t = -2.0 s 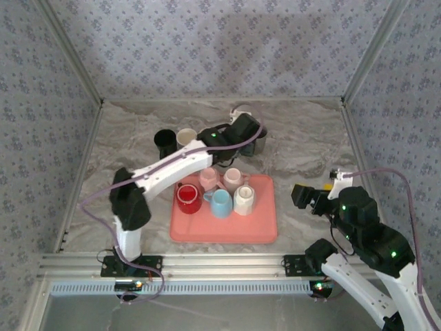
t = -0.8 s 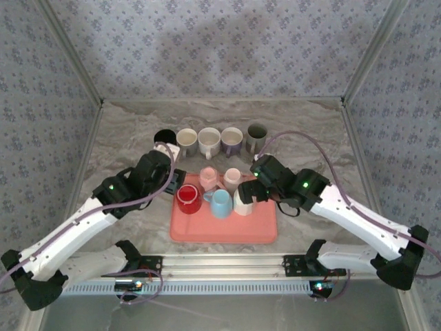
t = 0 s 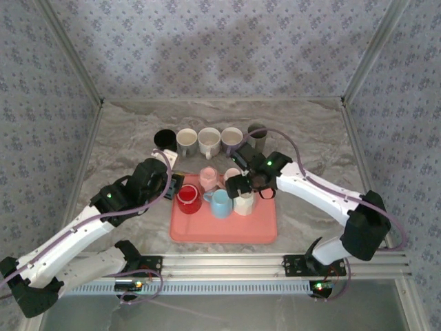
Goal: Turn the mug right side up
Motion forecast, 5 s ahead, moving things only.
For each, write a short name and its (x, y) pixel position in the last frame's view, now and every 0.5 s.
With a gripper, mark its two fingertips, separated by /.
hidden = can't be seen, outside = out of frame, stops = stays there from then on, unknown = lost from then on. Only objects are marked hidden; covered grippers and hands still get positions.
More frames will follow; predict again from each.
white faceted mug: (244, 200) (245, 201) (246, 201) (249, 214) (250, 218) (250, 219) (249, 220) (249, 220) (249, 217) (251, 201) (250, 182)
robot's left gripper: (166, 170)/(179, 175) (167, 169)/(180, 174) (167, 169)/(180, 174) (167, 169)/(180, 174) (167, 170)/(180, 175) (167, 170)/(180, 175) (168, 170)/(180, 175) (168, 170)/(180, 175) (168, 170)/(180, 175) (174, 172)/(186, 177) (205, 178)/(214, 177)
robot's right gripper: (233, 190)/(257, 183) (237, 194)/(256, 186) (237, 198)/(257, 191) (244, 215)/(259, 203) (242, 226)/(253, 209) (237, 221)/(254, 201) (240, 220)/(263, 208) (241, 226)/(262, 215) (243, 226)/(260, 216) (248, 206)/(264, 191) (248, 196)/(256, 175)

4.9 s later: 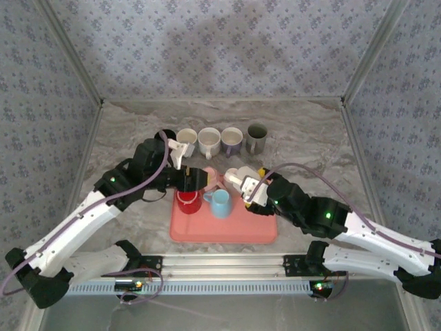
white faceted mug: (250, 181) (249, 185) (247, 185) (247, 184) (246, 182) (235, 180) (222, 177) (209, 165) (216, 157) (253, 147) (266, 144)
robot's left gripper: (200, 176)/(209, 178) (220, 184)/(225, 176) (224, 191)/(228, 181) (231, 190)/(232, 181) (234, 188)/(235, 185) (230, 187)/(231, 184) (214, 186)/(215, 184) (198, 171)/(200, 172) (208, 165)/(211, 167) (246, 158)/(249, 160) (271, 159)/(274, 161)
robot's right gripper: (248, 196)/(258, 175) (250, 201)/(256, 179) (250, 201)/(255, 179) (248, 200)/(253, 178) (250, 196)/(254, 175) (247, 198)/(253, 174) (251, 205)/(260, 176) (257, 185)/(280, 161) (274, 170)/(303, 159) (306, 158)/(340, 159) (346, 156)/(383, 164)

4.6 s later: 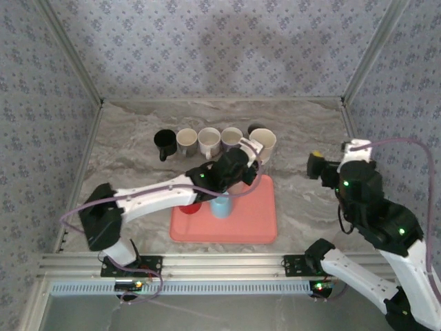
white faceted mug: (261, 146) (267, 144) (272, 142) stops
robot's left gripper: (254, 156)/(257, 158) (273, 161)/(276, 163) (277, 155)/(280, 157) (271, 152)/(275, 153) (268, 151)/(277, 155) (268, 148)/(279, 153) (223, 155)/(235, 161) (178, 172)/(190, 178) (159, 180)/(170, 187) (156, 177)/(167, 183) (156, 177)/(168, 182)
robot's right gripper: (317, 153)/(352, 157) (346, 157)/(383, 165) (336, 163)/(373, 168) (337, 164)/(373, 169) (338, 166)/(375, 171) (334, 168)/(370, 171) (301, 180)/(332, 178) (254, 197)/(276, 184) (228, 206)/(245, 187) (218, 208)/(232, 187) (218, 209)/(231, 190)

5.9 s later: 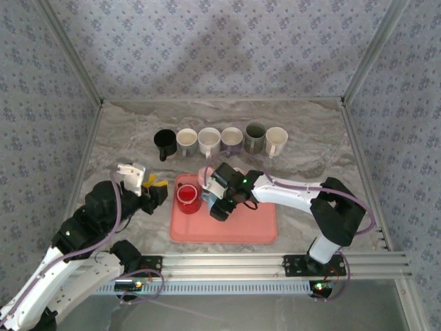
light blue mug: (218, 202) (217, 202) (217, 200) (219, 201) (224, 203) (234, 199) (241, 194) (241, 190) stops
robot's left gripper: (157, 177)/(168, 182) (158, 177)/(169, 182) (159, 177)/(170, 182) (160, 177)/(171, 182) (165, 178)/(176, 183) (197, 188)/(204, 189) (214, 191)/(216, 182) (218, 193)/(218, 180) (221, 195)/(221, 183) (224, 194)/(225, 184) (224, 193)/(225, 185)
robot's right gripper: (216, 213)/(226, 195) (216, 212)/(225, 193) (213, 210)/(223, 190) (214, 207)/(222, 191) (222, 210)/(231, 193) (238, 211)/(241, 189) (247, 207)/(248, 185) (246, 198)/(248, 178) (246, 198)/(248, 179) (246, 201)/(247, 182) (246, 203)/(246, 183)

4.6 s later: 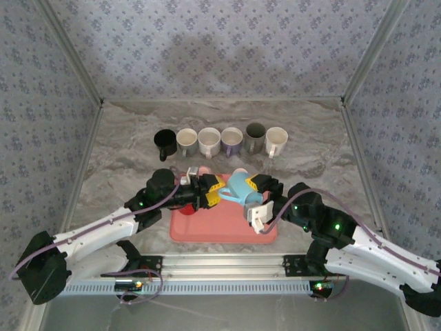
light blue mug: (242, 189) (241, 190) (240, 188) (239, 188) (227, 181) (192, 163) (167, 168) (158, 169) (156, 169) (160, 167) (162, 167)
robot's left gripper: (224, 193)/(225, 184) (224, 193)/(225, 185) (226, 191)/(227, 185) (225, 188)/(225, 186) (209, 176)/(209, 174) (175, 162)/(176, 161) (159, 169)/(162, 169) (150, 170)/(152, 170) (152, 173)/(154, 173) (155, 171)/(158, 170) (160, 176)/(167, 176)
robot's right gripper: (246, 202)/(247, 182) (246, 202)/(246, 183) (243, 200)/(244, 181) (243, 199)/(245, 180) (244, 207)/(248, 179) (249, 199)/(263, 170) (247, 193)/(268, 169) (243, 203)/(261, 180) (247, 202)/(267, 179) (248, 191)/(271, 174) (250, 187)/(273, 173)

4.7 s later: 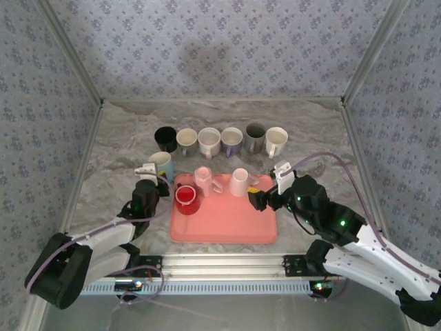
red mug: (187, 199) (187, 199) (187, 199) (187, 199) (187, 199) (187, 199) (187, 199) (187, 199) (188, 199) (195, 204) (208, 199)
robot's left gripper: (157, 172)/(161, 172) (156, 175)/(167, 174) (145, 175)/(157, 171) (135, 169)/(148, 165) (131, 170)/(146, 169) (131, 167)/(146, 168) (127, 167)/(142, 167) (106, 170)/(123, 165) (100, 172)/(117, 166) (107, 170)/(124, 166) (134, 167)/(149, 166)
robot's right gripper: (250, 188)/(273, 173) (250, 186)/(273, 173) (249, 182)/(274, 169) (217, 201)/(242, 189) (177, 196)/(204, 196) (178, 196)/(205, 196) (176, 196)/(202, 195) (176, 194)/(201, 193) (178, 196)/(200, 194) (183, 204)/(204, 198) (197, 203)/(215, 188)

